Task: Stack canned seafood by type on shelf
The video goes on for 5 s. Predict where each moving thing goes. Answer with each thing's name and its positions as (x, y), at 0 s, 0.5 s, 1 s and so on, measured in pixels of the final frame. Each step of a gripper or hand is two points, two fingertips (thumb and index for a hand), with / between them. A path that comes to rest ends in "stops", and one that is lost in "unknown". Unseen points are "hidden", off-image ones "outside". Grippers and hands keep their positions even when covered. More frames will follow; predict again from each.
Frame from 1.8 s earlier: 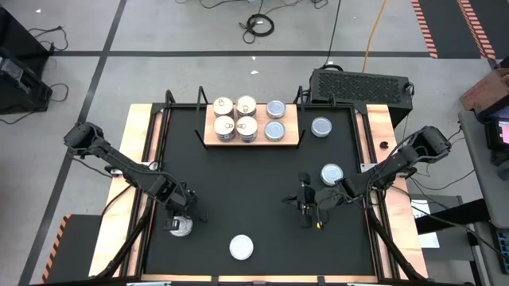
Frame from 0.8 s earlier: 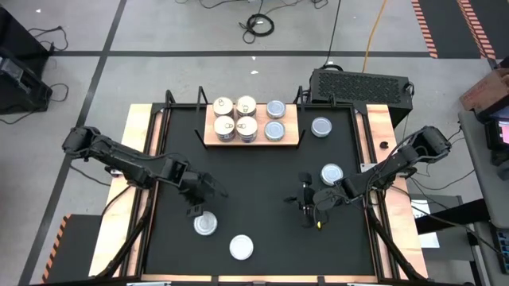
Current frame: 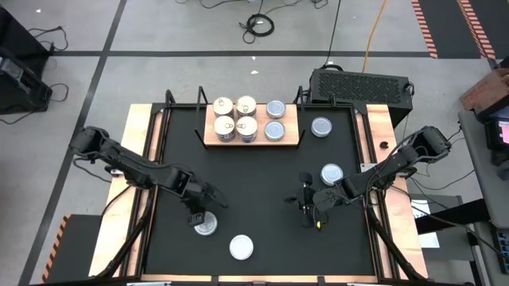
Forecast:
short silver can: (205, 223) (204, 226) (205, 230) (223, 219) (244, 199) (258, 161) (270, 120) (279, 97) (278, 94) (274, 96) (274, 100)
left gripper: (196, 224)/(212, 214) (196, 227)/(212, 218) (197, 227)/(212, 220) (214, 213)/(228, 208) (233, 194)/(247, 187) (247, 159)/(258, 150) (258, 119)/(266, 110) (267, 96)/(274, 88) (266, 93)/(273, 86) (263, 94)/(270, 87) (263, 98)/(271, 91)
right gripper: (285, 199)/(288, 203) (285, 199)/(288, 203) (285, 199)/(288, 203) (285, 199)/(288, 203) (286, 198)/(290, 202) (286, 193)/(289, 196) (284, 182)/(287, 185) (283, 170)/(287, 174) (284, 168)/(287, 171) stops

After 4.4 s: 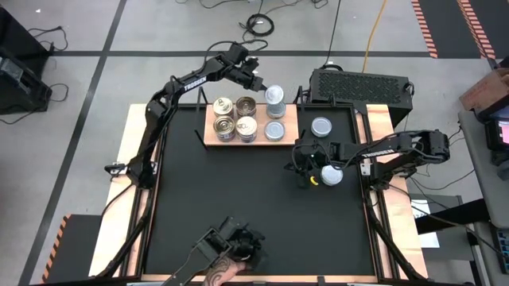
short silver can: (274, 95) (274, 99) (274, 103) (275, 107) stops
left gripper: (263, 94)/(270, 87) (263, 97)/(271, 90) (263, 101)/(271, 93) (263, 103)/(272, 96) (261, 99)/(272, 92) (258, 107)/(273, 100) (245, 167)/(261, 166) (225, 223)/(245, 217) (210, 238)/(233, 225) (212, 238)/(233, 223) (223, 233)/(241, 220)
right gripper: (284, 166)/(287, 169) (284, 166)/(287, 169) (284, 166)/(287, 169) (284, 166)/(287, 169) (285, 167)/(288, 170) (287, 172)/(290, 175) (288, 188)/(291, 191) (291, 207)/(294, 210) (287, 213)/(290, 216) (283, 216)/(286, 219) (284, 214)/(286, 218)
human hand: (245, 265)/(237, 250) (246, 269)/(238, 254) (247, 273)/(240, 258) (249, 276)/(241, 262) (251, 274)/(241, 261) outside outside outside outside outside outside

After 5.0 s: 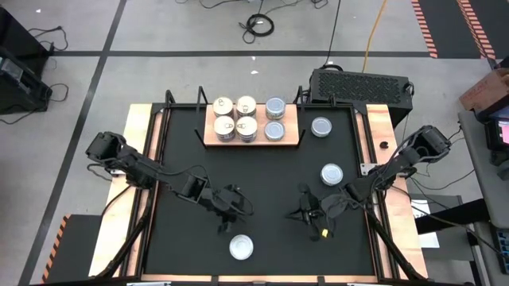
short silver can: (241, 247) (241, 247) (241, 247) (241, 247) (241, 247) (242, 248) (248, 245) (260, 229) (272, 185) (277, 147) (277, 122)
left gripper: (223, 233)/(241, 220) (226, 241)/(246, 229) (229, 250)/(249, 238) (230, 249)/(248, 238) (230, 248)/(248, 238) (232, 246)/(248, 238) (238, 240)/(254, 233) (250, 223)/(265, 217) (261, 180)/(275, 172) (265, 143)/(278, 135) (265, 118)/(278, 111)
right gripper: (284, 214)/(286, 218) (285, 213)/(287, 216) (285, 212)/(288, 215) (286, 212)/(289, 215) (287, 212)/(289, 215) (287, 212)/(289, 215) (287, 212)/(289, 215) (288, 212)/(290, 215) (289, 204)/(292, 207) (289, 191)/(291, 194) (286, 179)/(288, 183)

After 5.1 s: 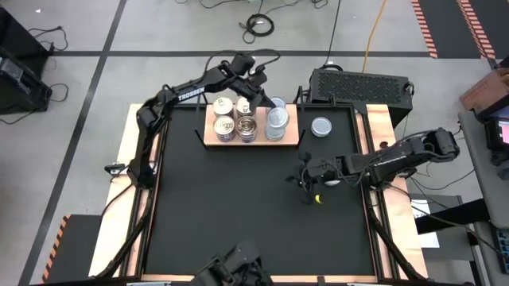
short silver can: (277, 118) (277, 116) (276, 123) (275, 126) stops
left gripper: (265, 115)/(278, 107) (265, 113)/(277, 105) (265, 118)/(277, 111) (263, 121)/(275, 114) (262, 119)/(276, 112) (261, 116)/(278, 110) (258, 114)/(277, 108) (239, 120)/(259, 111) (220, 126)/(242, 113) (215, 148)/(241, 128) (217, 170)/(244, 150)
right gripper: (285, 178)/(288, 181) (285, 175)/(287, 178) (285, 175)/(287, 178) (285, 175)/(287, 178) (285, 173)/(287, 177) (285, 172)/(287, 175) (284, 169)/(286, 173) (275, 160)/(278, 163) (267, 150)/(269, 154) stops

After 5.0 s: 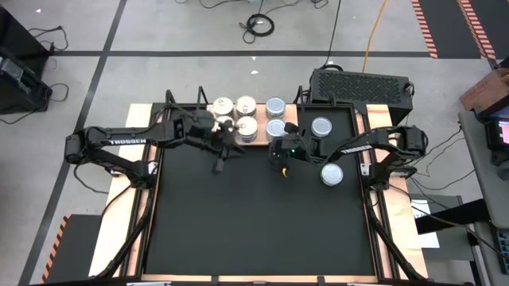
short silver can: (332, 175) (332, 175) (332, 175) (325, 177) (294, 185) (286, 187) stops
short silver can: (321, 127) (321, 127) (321, 127) (321, 127) (321, 127) (321, 127) (321, 127) (320, 129) (321, 137) (321, 159) (319, 178)
left gripper: (217, 172)/(244, 152) (235, 177)/(260, 160) (253, 182)/(276, 168) (252, 188)/(279, 175) (250, 187)/(276, 175) stops
right gripper: (270, 149)/(272, 153) (294, 158)/(297, 166) (318, 167)/(323, 180) (318, 170)/(322, 185) (299, 178)/(303, 192) (303, 157)/(310, 167) (312, 129)/(323, 134) (313, 123)/(326, 128) (312, 131)/(326, 136) (311, 152)/(326, 156) (310, 172)/(325, 176)

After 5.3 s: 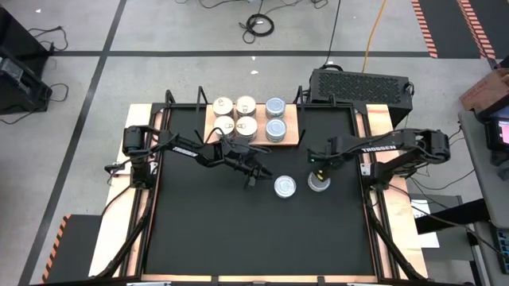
left gripper: (247, 189)/(273, 177) (247, 191)/(273, 180) (253, 188)/(275, 178) (254, 206)/(277, 187) (256, 220)/(276, 183) (259, 221)/(276, 181) (266, 206)/(277, 177) (272, 198)/(277, 174) (276, 196)/(277, 175) (277, 194)/(277, 175) (277, 189)/(275, 171)
right gripper: (311, 174)/(325, 180) (309, 176)/(316, 191) (316, 174)/(316, 194) (321, 183)/(320, 207) (325, 194)/(324, 215) (324, 200)/(323, 222) (319, 203)/(321, 226) stops

